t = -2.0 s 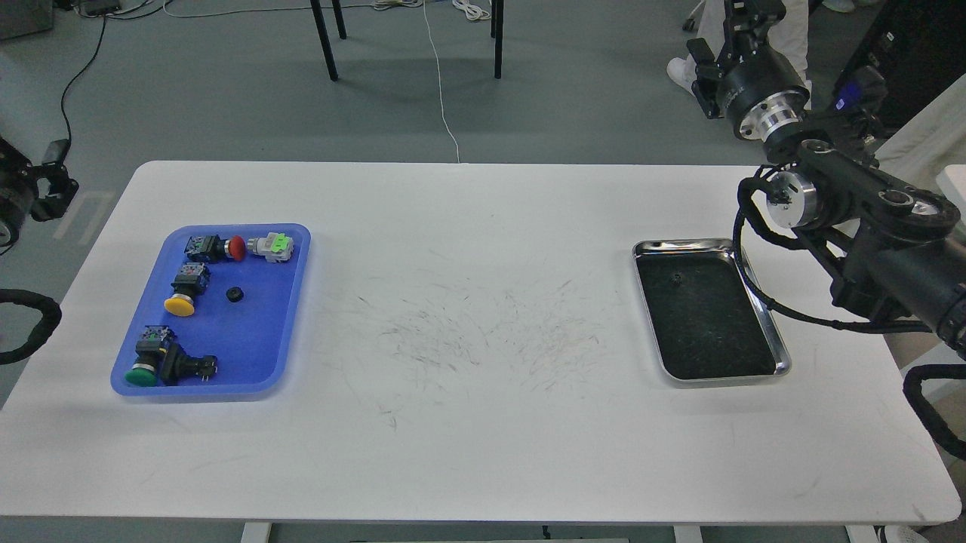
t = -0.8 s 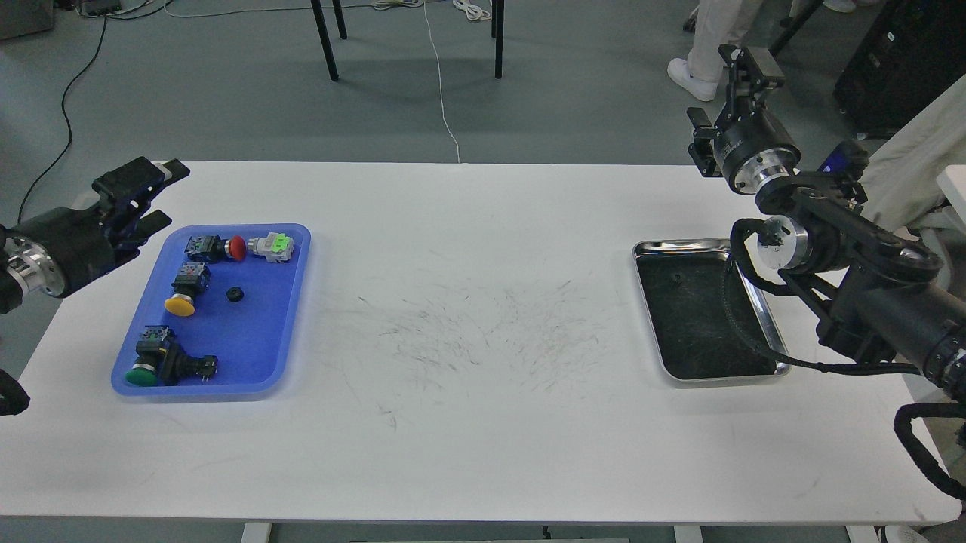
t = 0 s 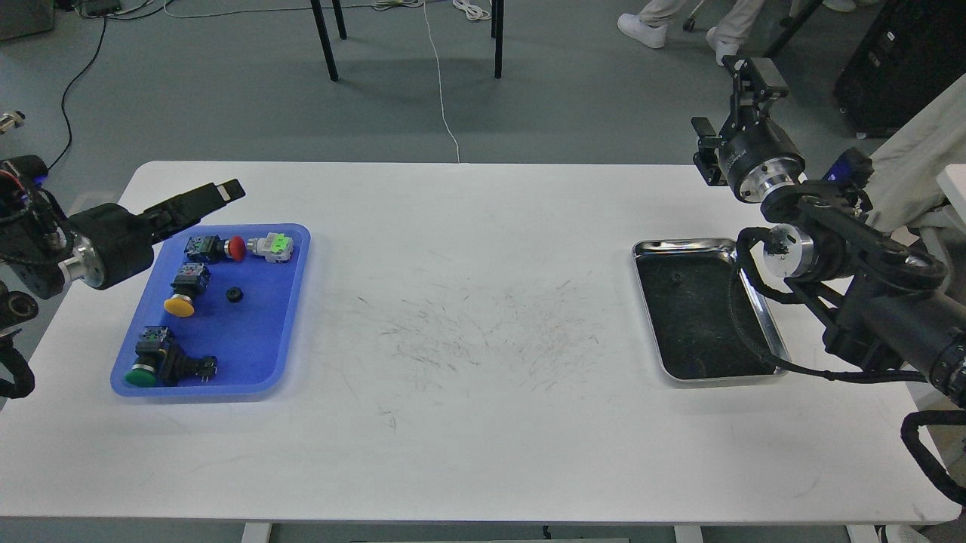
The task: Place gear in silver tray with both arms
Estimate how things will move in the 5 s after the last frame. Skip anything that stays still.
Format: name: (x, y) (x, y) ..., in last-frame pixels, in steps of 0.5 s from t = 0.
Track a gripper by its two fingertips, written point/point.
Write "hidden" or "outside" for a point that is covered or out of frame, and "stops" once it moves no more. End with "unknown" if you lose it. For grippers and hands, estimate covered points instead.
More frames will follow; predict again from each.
robot's left gripper: (232, 180)/(199, 205) (287, 251)/(243, 237) (281, 256)/(237, 233) (273, 274)/(230, 250) (263, 280)/(223, 252) (247, 277)/(217, 255) (238, 287)/(214, 273) (251, 294)/(227, 279) (252, 296)/(232, 284) (256, 293)/(239, 283) (253, 295)/(240, 287)
robot's right gripper: (731, 60)/(701, 116) (731, 60)/(701, 116) (732, 63)/(702, 119) (735, 63)/(705, 119) (734, 65)/(705, 121) (732, 69)/(703, 124) (730, 70)/(702, 125) (731, 72)/(703, 127) (731, 77)/(703, 132) stops

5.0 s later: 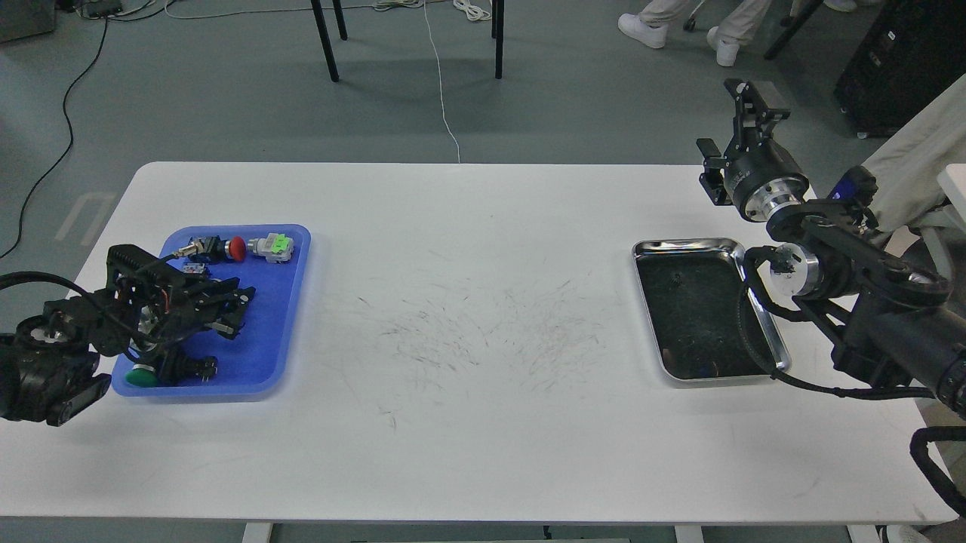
robot's left gripper: (253, 295)/(240, 288) (219, 273)/(212, 270) (187, 241)/(183, 241) (273, 186)/(269, 185) (446, 264)/(443, 262) (544, 324)/(541, 320) (559, 325)/(556, 322) (554, 330)/(550, 325) (550, 338)/(542, 329) (558, 338)/(544, 324) (583, 287)/(562, 275)
robot's right gripper: (733, 83)/(705, 138) (730, 84)/(704, 138) (725, 82)/(700, 136) (729, 84)/(704, 138) (746, 52)/(715, 109) (754, 55)/(720, 111) (750, 60)/(717, 116) (745, 67)/(714, 122) (745, 66)/(715, 122) (747, 67)/(717, 122) (739, 65)/(710, 121)

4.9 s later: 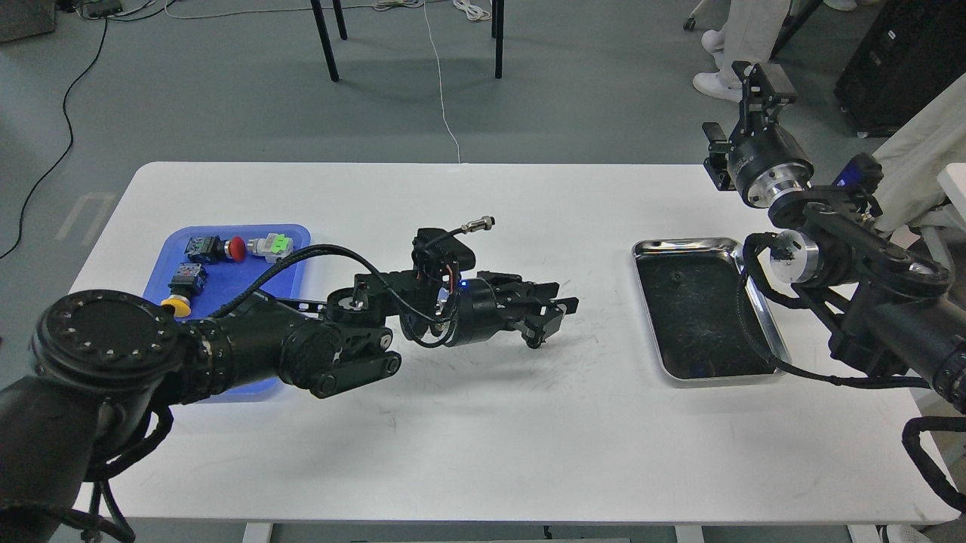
robot's left gripper: (578, 303)/(559, 289) (444, 130)/(419, 135) (232, 53)/(219, 98) (189, 98)/(194, 152) (114, 82)/(159, 142) (119, 93)/(175, 148) (116, 93)/(175, 147) (109, 91)/(169, 145) (96, 87)/(157, 142) stops
robot's right gripper: (740, 66)/(711, 121) (715, 57)/(688, 114) (585, 80)/(600, 129) (510, 185)/(555, 192) (500, 291)/(536, 258) (530, 335)/(552, 291) (560, 339)/(579, 299) (536, 343)/(555, 304) (524, 351)/(543, 316) (531, 349)/(544, 325) (536, 351)/(545, 335)

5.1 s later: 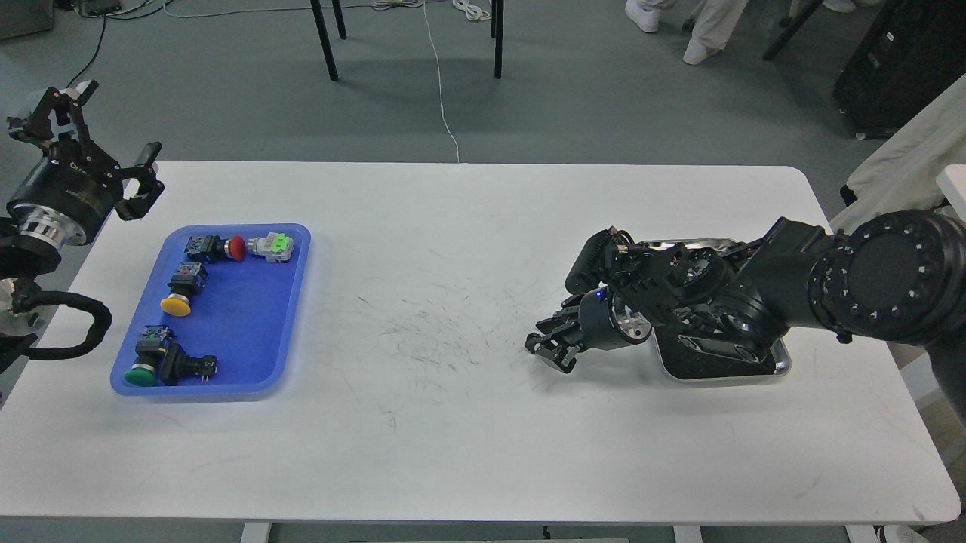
small black gear: (533, 341) (534, 326) (524, 285) hidden hidden (699, 321) stops
robot's left gripper: (93, 87)/(154, 142) (84, 81)/(147, 136) (86, 83)/(149, 138) (93, 92)/(154, 146) (96, 102)/(155, 155) (98, 109)/(157, 162) (100, 112)/(158, 165) (99, 114)/(156, 167) (106, 104)/(164, 159) (122, 83)/(183, 140) (204, 128)/(240, 187)
robot's right gripper: (536, 349)/(544, 335) (543, 335)/(543, 334) (532, 286)/(533, 285) (650, 265)/(650, 264) (700, 310)/(701, 309) (698, 328)/(714, 314) (661, 268)/(702, 243) outside/(671, 27) outside outside/(659, 54) (680, 17)/(642, 83)

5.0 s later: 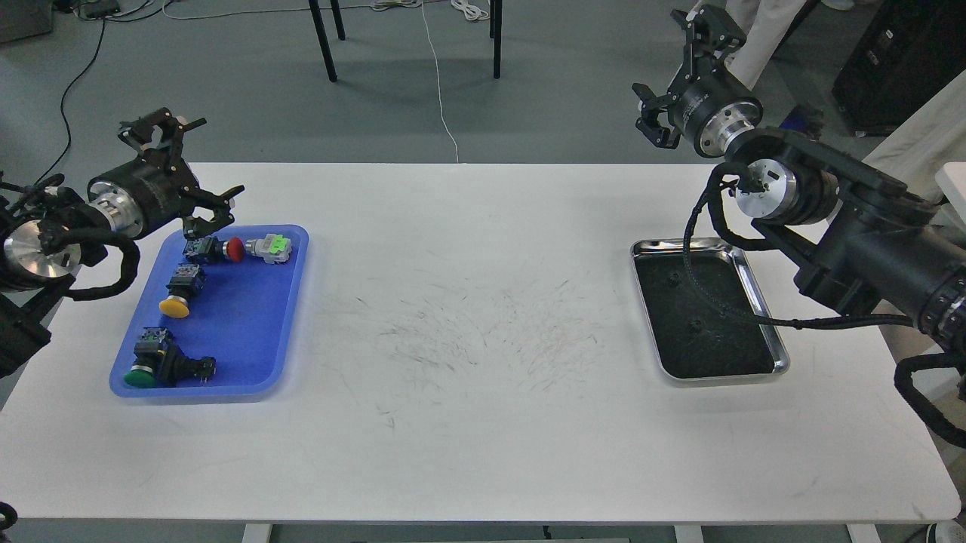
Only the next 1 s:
robot's left gripper: (206, 130)/(242, 188) (188, 112)/(233, 169) (185, 107)/(227, 165)
robot's right gripper: (680, 18)/(643, 84) (649, 22)/(611, 86) (654, 33)/(617, 96)

